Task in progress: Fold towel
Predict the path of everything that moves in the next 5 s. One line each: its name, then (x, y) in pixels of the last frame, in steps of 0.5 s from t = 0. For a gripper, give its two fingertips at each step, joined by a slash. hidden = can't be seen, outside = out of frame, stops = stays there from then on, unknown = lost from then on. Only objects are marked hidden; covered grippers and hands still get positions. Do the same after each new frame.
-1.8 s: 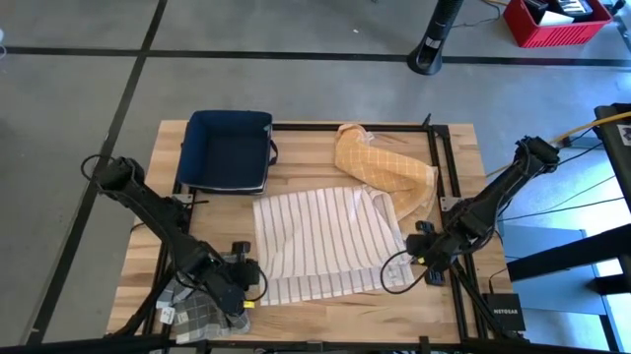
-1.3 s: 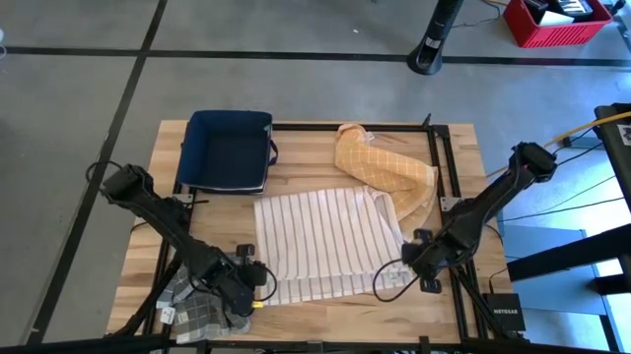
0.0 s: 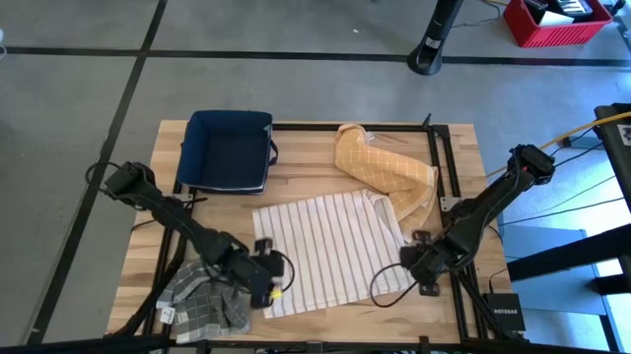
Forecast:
white striped towel: (332, 252) (332, 251) (332, 250) (332, 250) (331, 249) (325, 249) (318, 249) stops
robot's left gripper: (284, 271)/(283, 281) (268, 253)/(268, 260) (259, 245)/(259, 251) (280, 242)/(280, 248) (275, 240)/(275, 245) (267, 240)/(267, 245) (261, 240)/(260, 245) stops
robot's right gripper: (410, 275)/(409, 263) (395, 243)/(397, 231) (398, 258)/(398, 246) (385, 210)/(385, 199) (378, 208)/(377, 198) (384, 196)/(384, 195) (382, 199)/(382, 198) (381, 211)/(382, 201) (378, 215)/(375, 204) (373, 211)/(371, 200) (370, 208)/(369, 205)

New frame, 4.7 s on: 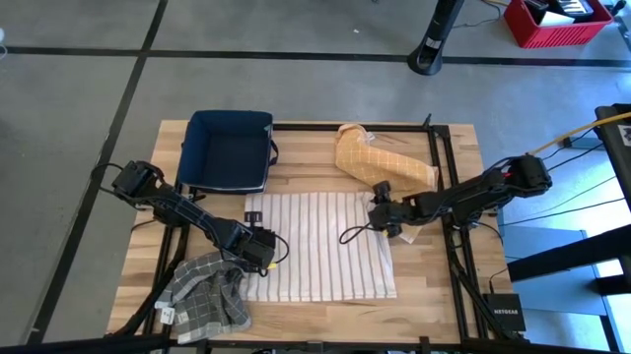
robot's left gripper: (262, 237)/(262, 242) (261, 237)/(261, 242) (255, 235)/(255, 240) (255, 235)/(255, 240) (267, 230)/(268, 235) (255, 219)/(257, 224) (267, 226)/(268, 231) (259, 232)/(260, 238) (265, 235)/(266, 249) (247, 256)/(250, 271) (207, 266)/(209, 279)
robot's right gripper: (373, 211)/(371, 201) (373, 203)/(372, 202) (381, 200)/(380, 198) (380, 208)/(379, 197) (363, 232)/(364, 219) (376, 238)/(376, 226) (353, 236)/(353, 222) (378, 238)/(380, 226) (376, 237)/(378, 225) (375, 235)/(376, 222) (373, 233)/(375, 220)

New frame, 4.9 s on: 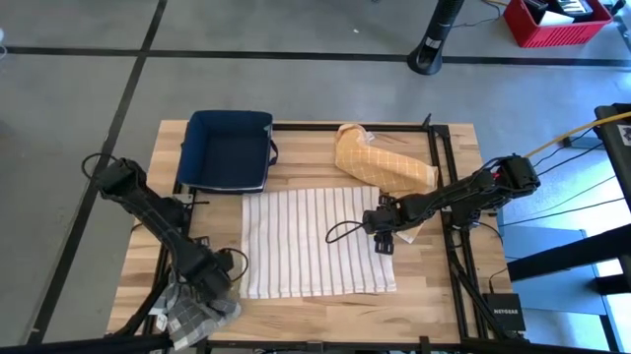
robot's left gripper: (206, 267)/(207, 280) (246, 242)/(248, 256) (256, 222)/(259, 234) (257, 219)/(261, 230) (259, 239)/(259, 252) (257, 239)/(257, 251) (256, 240)/(257, 252) (256, 240)/(256, 252) (254, 243)/(254, 244) (254, 239)/(254, 240) (260, 237)/(259, 248)
robot's right gripper: (375, 234)/(376, 221) (373, 238)/(374, 225) (346, 258)/(344, 244) (350, 273)/(347, 260) (367, 255)/(366, 240) (379, 248)/(378, 235) (383, 246)/(382, 232) (387, 246)/(387, 233) (388, 241)/(388, 240) (387, 241)/(387, 239) (386, 244)/(385, 233)

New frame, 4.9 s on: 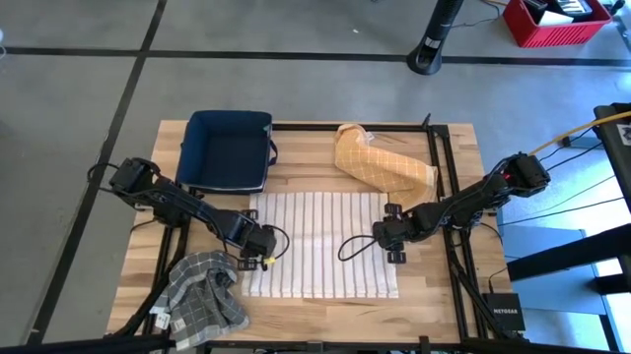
white striped towel: (319, 246) (319, 246) (319, 248) (321, 233) (322, 218) (320, 223) (320, 234) (322, 229) (321, 223) (320, 229) (322, 240)
robot's left gripper: (258, 239)/(257, 249) (256, 236)/(256, 249) (254, 241)/(254, 241) (254, 226)/(254, 226) (248, 197)/(248, 197) (247, 217)/(247, 218) (247, 217)/(248, 217) (246, 227)/(246, 227) (252, 199)/(252, 199) (243, 263)/(243, 264) (246, 271)/(246, 272)
robot's right gripper: (386, 244)/(385, 233) (386, 244)/(385, 232) (386, 240)/(386, 239) (388, 227)/(388, 226) (390, 198)/(390, 198) (389, 218)/(389, 218) (387, 217)/(387, 217) (389, 227)/(389, 227) (389, 195)/(389, 195) (392, 261)/(392, 260) (397, 275)/(397, 274)

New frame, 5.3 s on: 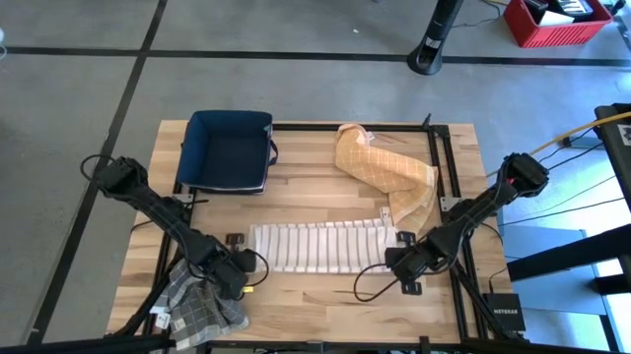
robot's left gripper: (246, 268)/(246, 272) (272, 243)/(272, 253) (263, 230)/(264, 239) (257, 230)/(258, 238) (268, 224)/(269, 233) (260, 231)/(262, 239) (257, 230)/(259, 238) (259, 259)/(261, 267) (259, 269)/(260, 277) (271, 269)/(272, 277) (273, 273)/(273, 282)
robot's right gripper: (397, 272)/(397, 268) (374, 258)/(374, 243) (365, 241)/(365, 228) (365, 240)/(365, 227) (375, 233)/(376, 220) (380, 236)/(382, 223) (367, 250)/(370, 238) (361, 220)/(364, 207) (352, 226)/(354, 213) (355, 222)/(357, 209) (344, 215)/(345, 203)

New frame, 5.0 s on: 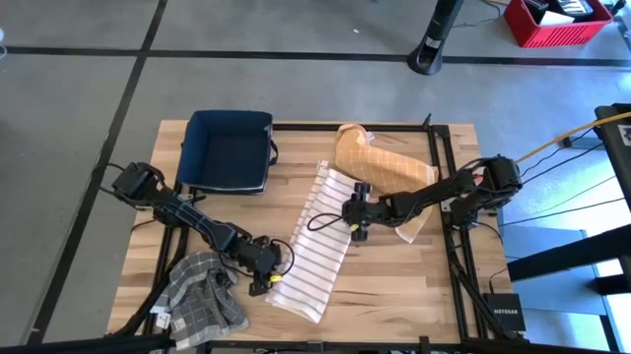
white striped towel: (317, 243) (317, 243) (317, 251) (318, 268) (321, 267) (320, 269) (318, 263) stops
robot's left gripper: (273, 273)/(273, 282) (291, 260)/(291, 269) (286, 249)/(288, 257) (274, 224)/(276, 232) (268, 272)/(269, 281) (261, 258)/(262, 266) (258, 234)/(258, 242) (254, 240)/(255, 249) (251, 249)/(251, 258) (254, 234)/(255, 241) (247, 238)/(249, 244)
robot's right gripper: (344, 215)/(345, 203) (350, 203)/(353, 191) (365, 232)/(370, 222) (369, 252)/(375, 241) (354, 224)/(358, 211) (370, 236)/(376, 225) (378, 248)/(381, 235) (369, 238)/(368, 224) (383, 246)/(382, 233) (381, 244)/(381, 231) (380, 241)/(380, 229)

